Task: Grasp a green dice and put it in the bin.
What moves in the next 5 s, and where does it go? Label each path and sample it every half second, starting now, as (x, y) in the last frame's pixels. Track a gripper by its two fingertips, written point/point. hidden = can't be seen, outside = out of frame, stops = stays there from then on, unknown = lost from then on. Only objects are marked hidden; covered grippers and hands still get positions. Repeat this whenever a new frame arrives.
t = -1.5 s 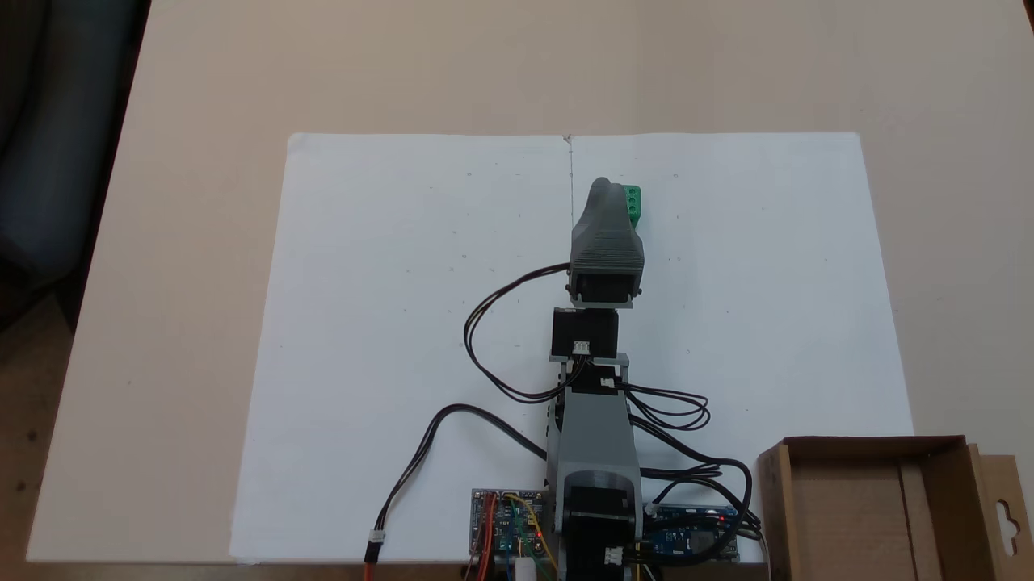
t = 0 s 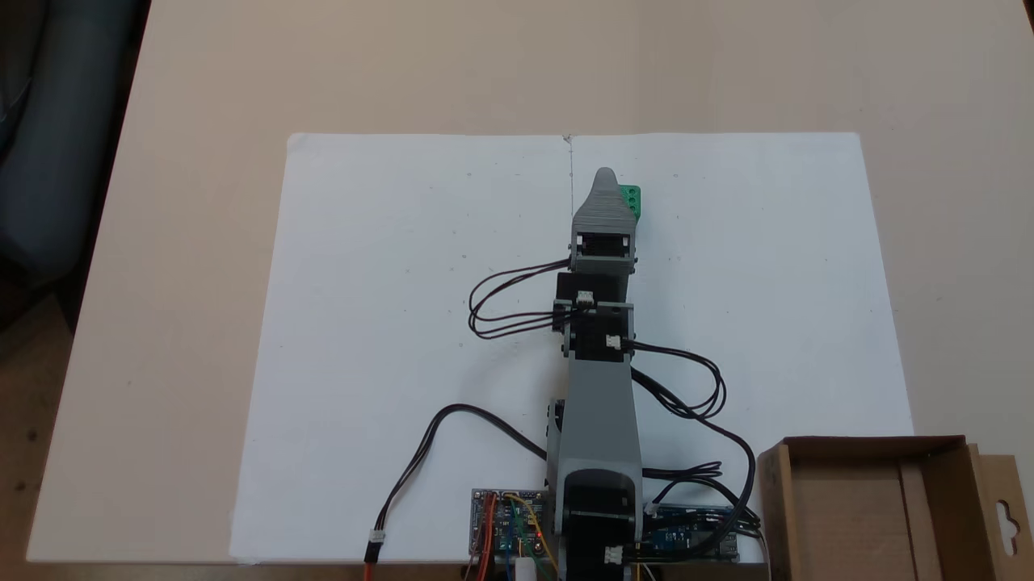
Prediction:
gripper: (604, 137)/(598, 178) (581, 93)/(578, 152) (580, 137)/(581, 213) (591, 110)/(591, 188) (609, 107)/(612, 177) (629, 75)/(629, 145) (635, 75)/(633, 140) (635, 88)/(633, 150) (634, 90)/(633, 151) (634, 88)/(633, 150) (629, 110)/(628, 168)

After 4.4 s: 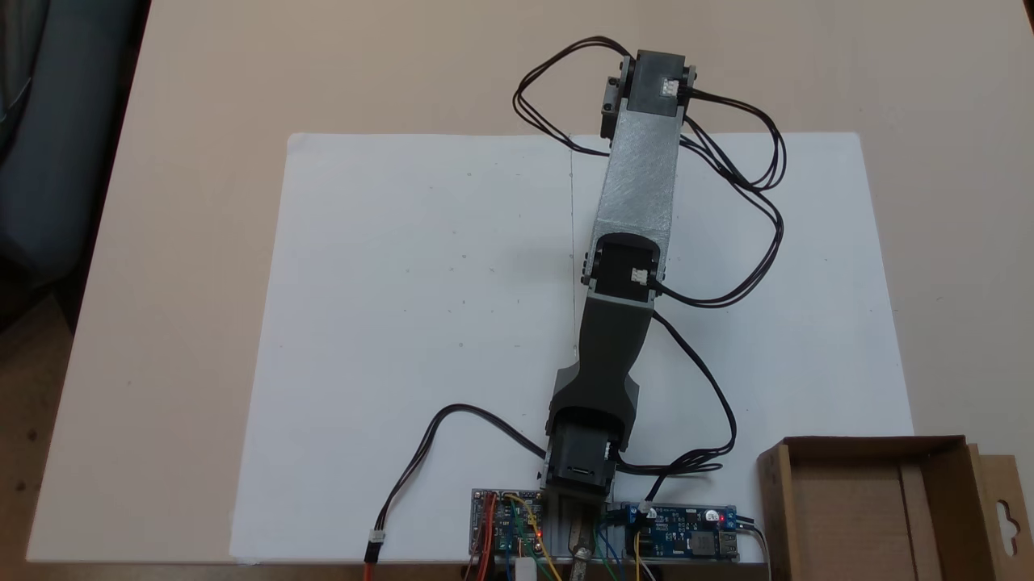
gripper: (634, 87)/(633, 148) (629, 111)/(628, 170) (628, 108)/(627, 166) (627, 111)/(626, 168) (625, 121)/(624, 177) (623, 128)/(622, 181) (622, 139)/(621, 189) (622, 141)/(620, 189) stops

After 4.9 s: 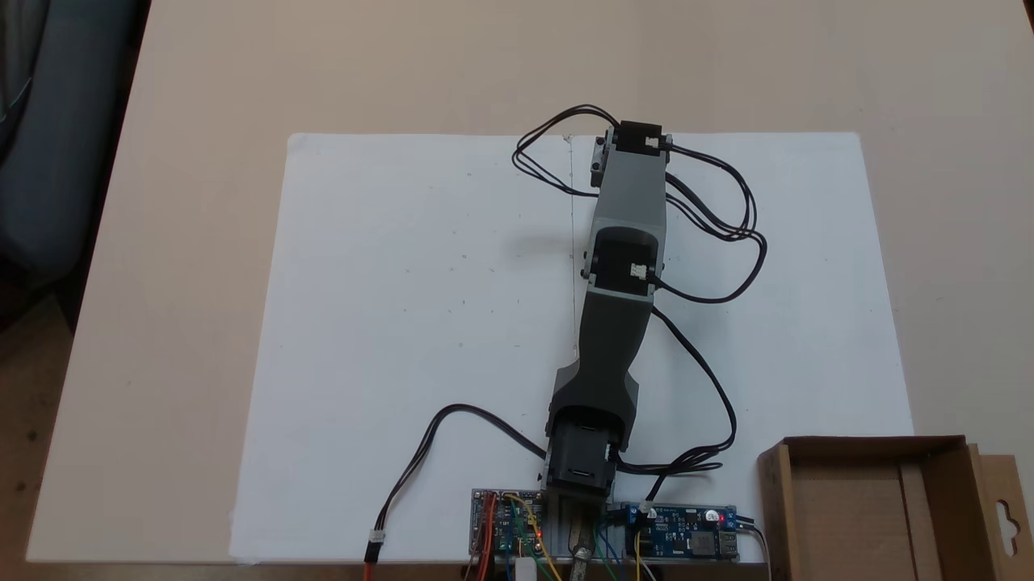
gripper: (620, 147)/(619, 184) (626, 142)/(625, 176) (636, 126)/(635, 153) (703, 71)/(697, 104) (910, 135)/(885, 166) (1029, 298)/(988, 317) outside/(1004, 466) outside/(996, 480) outside/(988, 499) outside/(1012, 378) (901, 45)/(841, 107)

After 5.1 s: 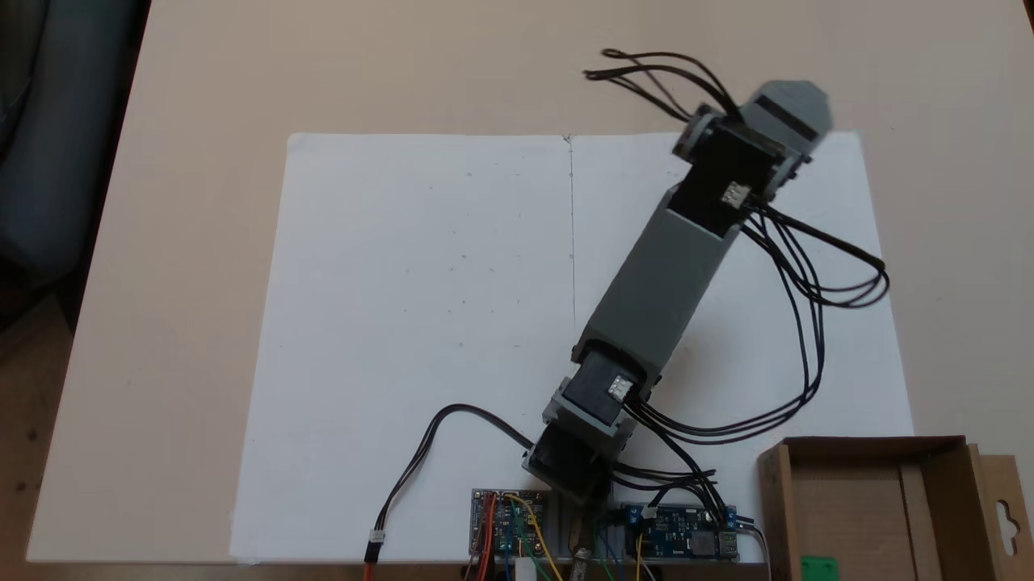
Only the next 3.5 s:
gripper: (827, 27)/(778, 93) (617, 31)/(604, 98) (593, 83)/(583, 140) (598, 120)/(587, 165) (590, 193)/(584, 230) (598, 182)/(591, 201) (616, 206)/(609, 194) (605, 214)/(597, 196)

